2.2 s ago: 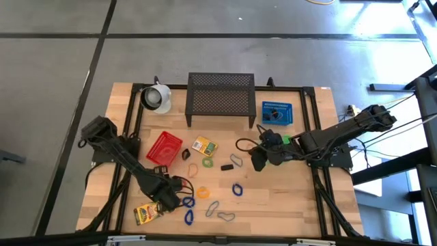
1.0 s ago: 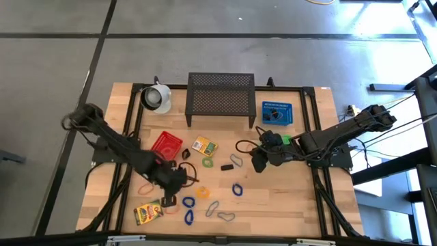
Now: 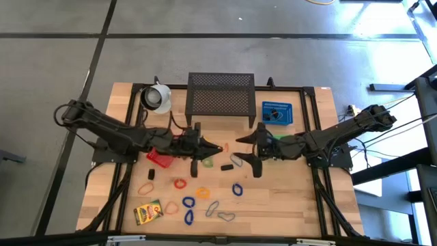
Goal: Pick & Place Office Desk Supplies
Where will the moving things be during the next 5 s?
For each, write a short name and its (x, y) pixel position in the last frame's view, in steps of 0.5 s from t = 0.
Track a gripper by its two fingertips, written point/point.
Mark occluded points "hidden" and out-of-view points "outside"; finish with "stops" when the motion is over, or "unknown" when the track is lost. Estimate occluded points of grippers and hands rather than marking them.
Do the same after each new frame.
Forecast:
thin orange rubber band: (226, 148) (236, 143) (236, 142) (236, 142) (244, 131) (272, 113) hidden hidden hidden (272, 113) (272, 113)
robot's left gripper: (223, 149)/(223, 150) (233, 144)/(233, 145) (235, 144)/(235, 144) (235, 144)/(235, 145) (233, 133)/(234, 139) (226, 114)/(229, 121) (220, 113)/(223, 120) (217, 118)/(220, 124) (199, 146)/(203, 153) (178, 170)/(181, 180) (178, 177)/(179, 187)
robot's right gripper: (233, 153)/(236, 140) (232, 148)/(235, 135) (233, 146)/(235, 136) (234, 142)/(234, 141) (245, 129)/(245, 129) (278, 114)/(278, 114) (278, 111)/(278, 111) (276, 112)/(283, 109) (276, 109)/(285, 105) (273, 113)/(280, 109) (272, 116)/(279, 111)

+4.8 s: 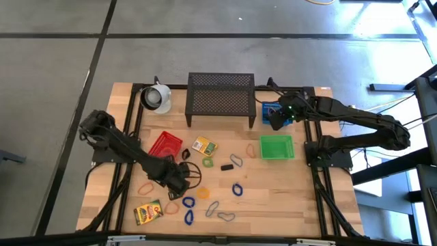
red hair tie: hidden hidden hidden hidden (234, 131) (234, 134) (235, 136) (238, 136) (255, 137) (272, 141) hidden
robot's left gripper: (177, 175)/(179, 185) (178, 178)/(179, 185) (189, 178)/(189, 178) (222, 140)/(222, 140) (231, 131)/(231, 131) (231, 132)/(232, 133) (232, 135)/(232, 136) (233, 137)/(233, 138) (228, 135)/(232, 143) (227, 128)/(232, 136) (227, 128)/(232, 136)
robot's right gripper: (272, 115)/(279, 110) (271, 117)/(278, 112) (269, 120)/(275, 115) (251, 136)/(254, 128) (247, 138)/(249, 131) (234, 148)/(237, 138) (234, 143)/(236, 136) (235, 140)/(235, 139) (254, 137)/(254, 136) (274, 147)/(275, 146) (276, 152)/(276, 152)

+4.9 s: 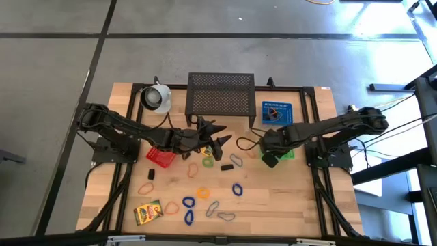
orange hair tie: (203, 193) (203, 193) (203, 193) (203, 193) hidden hidden hidden (232, 164) (237, 157) (240, 154) (240, 154)
robot's left gripper: (227, 128)/(232, 135) (227, 131)/(232, 139) (221, 146)/(225, 154) (198, 183)/(196, 193) (204, 194)/(201, 204) (200, 193)/(199, 197) (203, 193)/(203, 193) (228, 168)/(228, 169) (236, 159)/(236, 160) (238, 156)/(238, 156) (238, 156)/(238, 157)
robot's right gripper: (276, 152)/(276, 151) (275, 156)/(278, 153) (275, 153)/(282, 147) (269, 151)/(274, 146) (268, 151)/(273, 147) (267, 151)/(273, 146) (266, 152)/(271, 148) (245, 161)/(246, 154) (244, 164)/(242, 154) (238, 159)/(238, 150) (236, 155)/(236, 152)

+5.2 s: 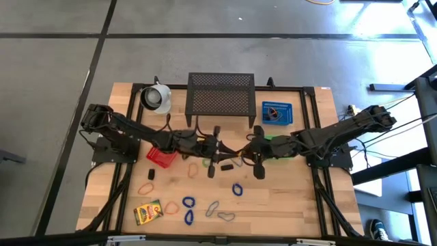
blue hair tie: (188, 202) (188, 202) (188, 202) (188, 202) (188, 202) hidden hidden hidden (230, 169) (238, 159) (238, 160)
robot's left gripper: (238, 154)/(238, 155) (236, 143)/(237, 150) (233, 142)/(235, 149) (215, 161)/(217, 168) (190, 186)/(191, 193) (189, 202)/(186, 209) (187, 201)/(186, 203) (201, 193)/(201, 193) (234, 167)/(234, 167) (238, 160)/(238, 160) (237, 161)/(237, 161)
robot's right gripper: (237, 154)/(237, 153) (273, 140)/(273, 140) (278, 147)/(279, 146) (273, 150)/(280, 143) (263, 144)/(270, 138) (261, 146)/(267, 140) (260, 146)/(267, 140) (254, 149)/(259, 141) (250, 167)/(247, 156) (246, 159)/(245, 147) (245, 160)/(245, 148)

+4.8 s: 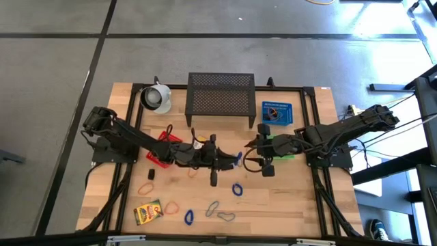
robot's left gripper: (238, 160)/(238, 160) (237, 164)/(237, 164) (239, 160)/(239, 160) (239, 160)/(239, 160) (238, 148)/(239, 152) (234, 143)/(237, 150) (234, 145)/(237, 152) (228, 168)/(230, 176) (204, 177)/(206, 184) (193, 201)/(192, 209) (192, 207)/(189, 214)
robot's right gripper: (245, 159)/(245, 147) (243, 162)/(243, 150) (239, 162)/(238, 151) (237, 158)/(237, 157) (252, 149)/(252, 148) (278, 145)/(279, 144) (281, 150)/(282, 148) (278, 150)/(283, 143) (268, 153)/(273, 146) (263, 159)/(267, 153) (262, 158)/(267, 153)

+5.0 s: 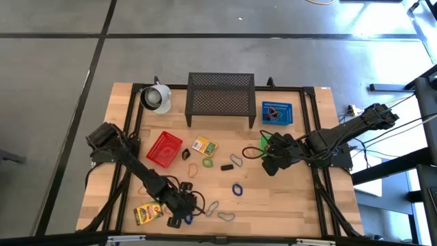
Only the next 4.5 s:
blue hair tie: (188, 217) (204, 196) (219, 175) (232, 157) (240, 146) (243, 147) (249, 145) (266, 144) (270, 149) (270, 150)
robot's left gripper: (192, 207)/(189, 214) (191, 205)/(191, 206) (214, 180)/(214, 180) (232, 147)/(233, 147) (238, 142)/(238, 142) (239, 144)/(240, 144) (239, 142)/(240, 144) (232, 142)/(238, 151) (222, 153)/(227, 161) (209, 164)/(213, 172)
robot's right gripper: (262, 158)/(267, 153) (262, 156)/(267, 150) (253, 161)/(257, 154) (245, 164)/(246, 156) (243, 155)/(245, 142) (243, 148)/(246, 138) (244, 148)/(244, 147) (271, 143)/(271, 142) (280, 151)/(281, 150) (280, 154)/(284, 148)

